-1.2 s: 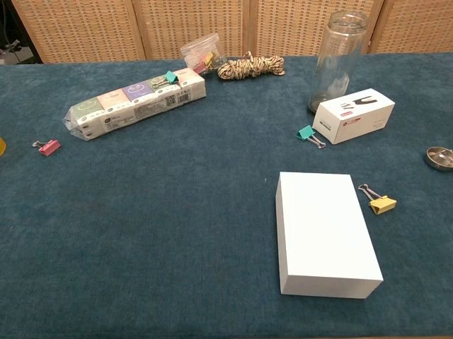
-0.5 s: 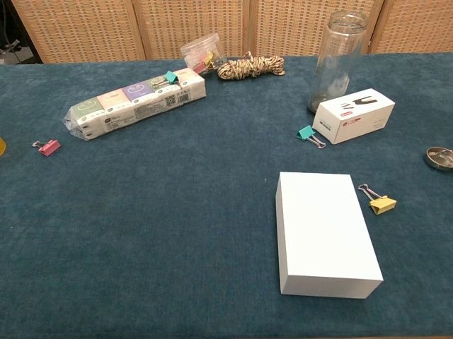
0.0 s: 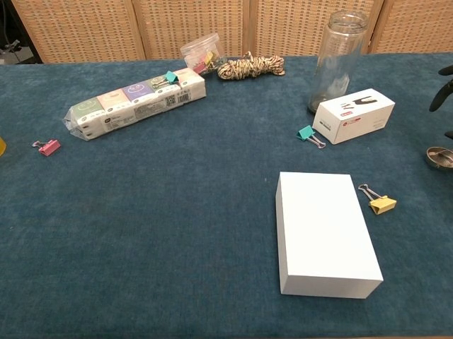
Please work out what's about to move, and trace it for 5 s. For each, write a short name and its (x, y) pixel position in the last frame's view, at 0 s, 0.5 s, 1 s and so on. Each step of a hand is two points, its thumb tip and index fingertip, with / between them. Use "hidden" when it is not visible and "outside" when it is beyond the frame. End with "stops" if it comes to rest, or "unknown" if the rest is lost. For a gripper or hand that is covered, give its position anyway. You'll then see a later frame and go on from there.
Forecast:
round metal tea strainer: (441, 158) (441, 158) (441, 158) (441, 158) (440, 155) (443, 127) (443, 61) hidden hidden (358, 9) (351, 12)
black robot hand: (446, 134)/(432, 109) (437, 147)/(428, 129) (437, 155)/(431, 144) (437, 156)/(433, 151) (444, 150)/(439, 147) (449, 120)/(446, 118) (452, 86)/(452, 83) outside outside (365, 5)/(359, 2) (357, 7)/(351, 4)

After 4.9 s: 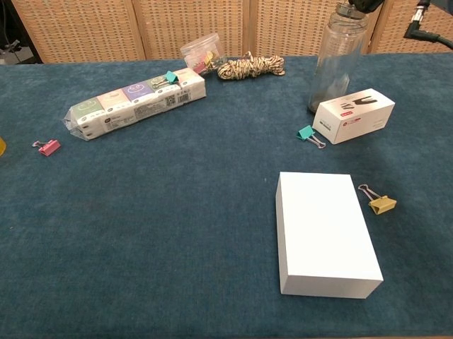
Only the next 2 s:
round metal tea strainer: (351, 11) (350, 18) (348, 22) stops

